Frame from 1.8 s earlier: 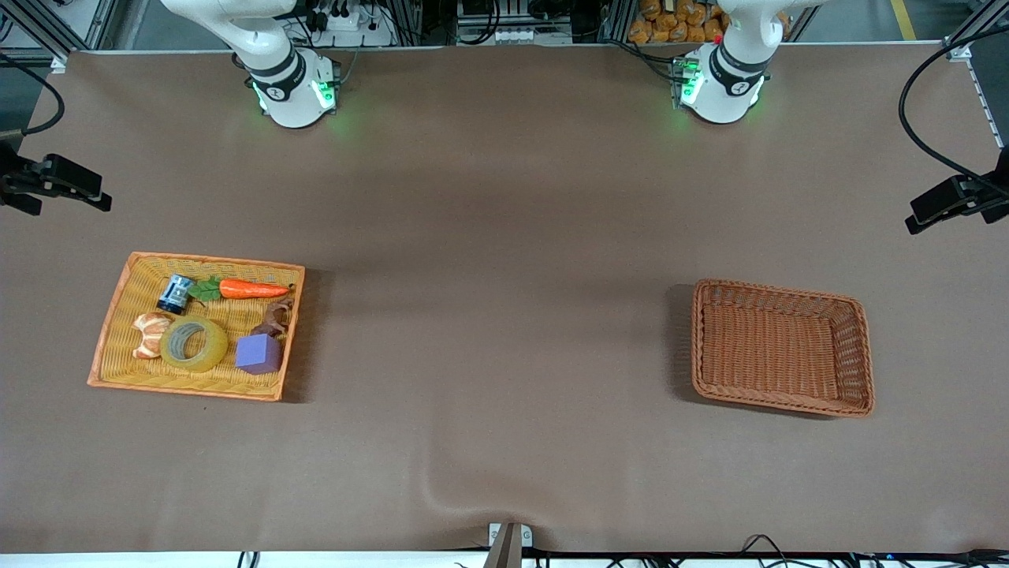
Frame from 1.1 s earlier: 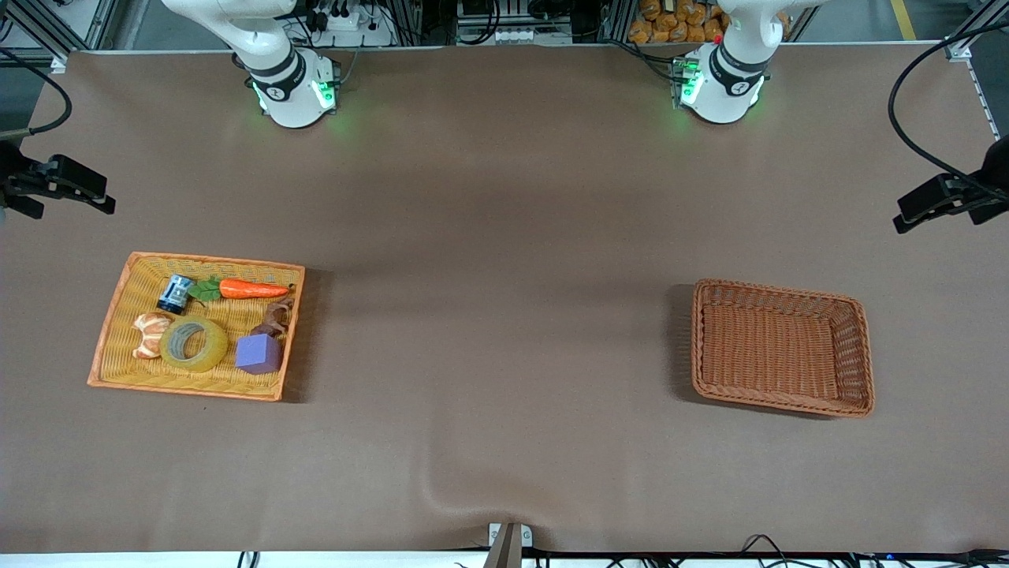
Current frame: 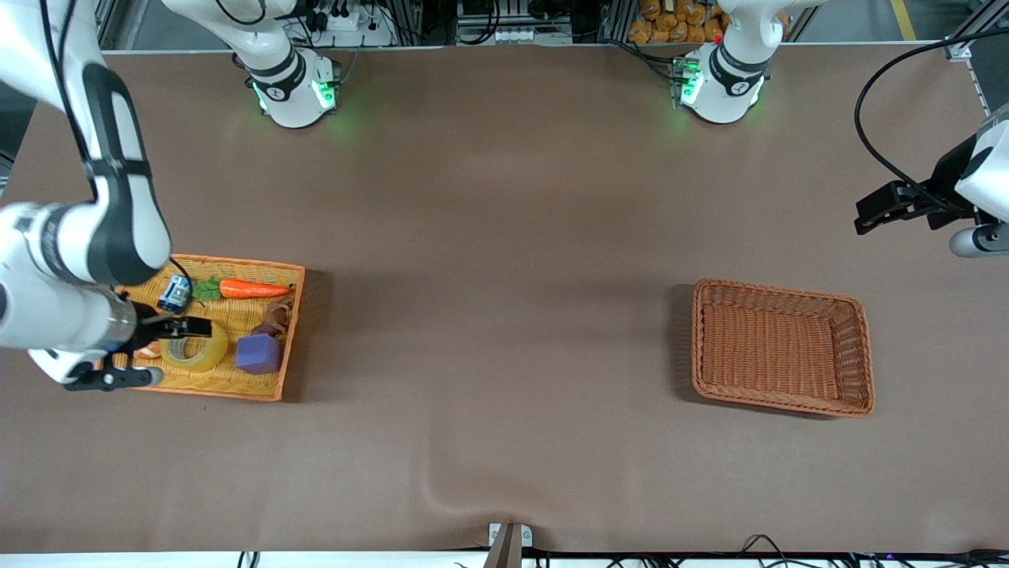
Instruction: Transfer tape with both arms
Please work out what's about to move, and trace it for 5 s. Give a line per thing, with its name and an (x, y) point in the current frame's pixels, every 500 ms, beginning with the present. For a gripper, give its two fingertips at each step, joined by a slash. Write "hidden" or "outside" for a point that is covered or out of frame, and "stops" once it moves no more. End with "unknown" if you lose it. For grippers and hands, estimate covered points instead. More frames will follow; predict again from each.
yellow tape roll: (194, 344) (194, 344) (194, 344) (194, 344) (194, 346) (193, 347) (205, 346) (243, 343) (295, 339) (354, 357) (424, 355)
robot's left gripper: (860, 229)/(927, 224) (838, 245)/(903, 242) (814, 278)/(875, 276) (797, 281)/(857, 280) (801, 283)/(862, 281) (803, 281)/(863, 276) (797, 285)/(856, 279) (795, 286)/(854, 278) (771, 295)/(825, 285) stops
robot's right gripper: (159, 335)/(208, 332) (172, 338)/(215, 336) (184, 341)/(225, 338) (197, 342)/(224, 338) (209, 342)/(218, 340) (210, 344)/(220, 342) (213, 341)/(224, 338) (255, 334)/(266, 328) (302, 314)/(311, 305) (364, 335)/(370, 325) (425, 333)/(428, 321)

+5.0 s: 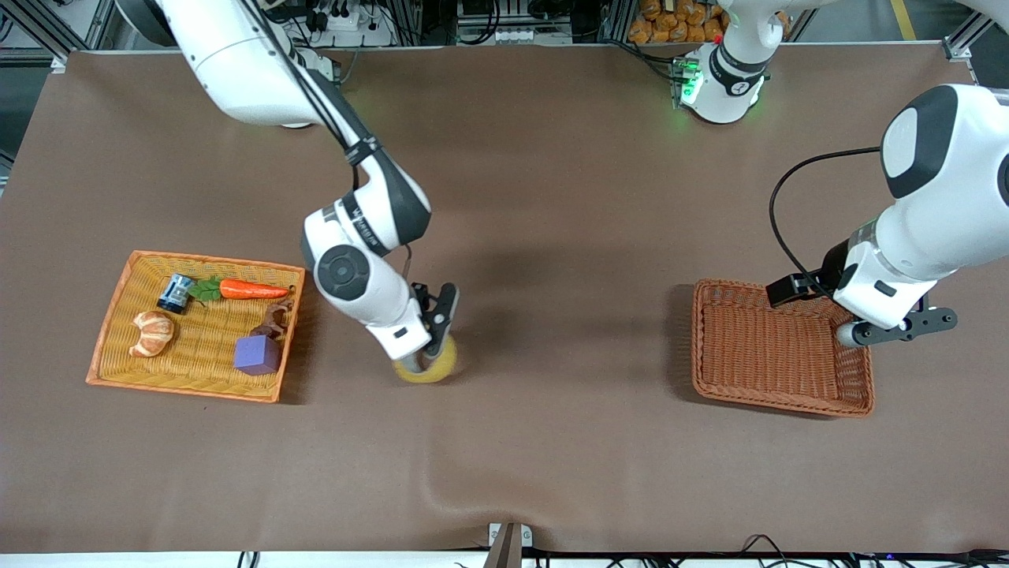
yellow tape roll: (424, 355) (432, 348) (437, 344) (437, 344) (436, 344) (434, 345) (430, 344) (465, 360) (593, 375) (731, 353) (779, 336)
robot's left gripper: (774, 302)/(828, 291) (721, 309)/(774, 302) (585, 323)/(631, 312) (484, 337)/(524, 323) (448, 341)/(480, 331) (440, 333)/(456, 329) (444, 334)/(454, 331) (465, 356)/(475, 352) (607, 362)/(618, 356) (755, 351)/(766, 348) (807, 332)/(817, 330)
robot's right gripper: (422, 335)/(425, 323) (441, 335)/(451, 297) (321, 361)/(355, 321) (152, 324)/(205, 299) (86, 217)/(144, 218) (85, 217)/(142, 220) (74, 204)/(130, 210) (26, 196)/(85, 201) (41, 196)/(100, 198) (32, 192)/(93, 189) outside/(48, 121)

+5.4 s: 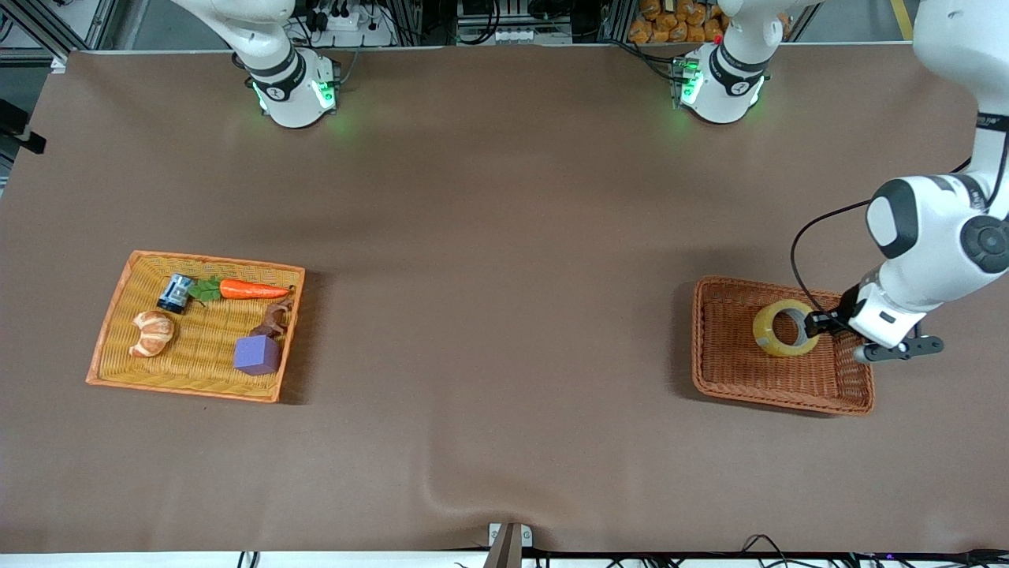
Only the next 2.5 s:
robot's left gripper: (811, 334)/(831, 331) (883, 298)/(943, 291) (913, 228)/(981, 220) (892, 213)/(959, 206) stops
robot's right gripper: outside/(44, 148) (46, 146)/(112, 146) (34, 149)/(97, 155) (45, 149)/(109, 156) stops

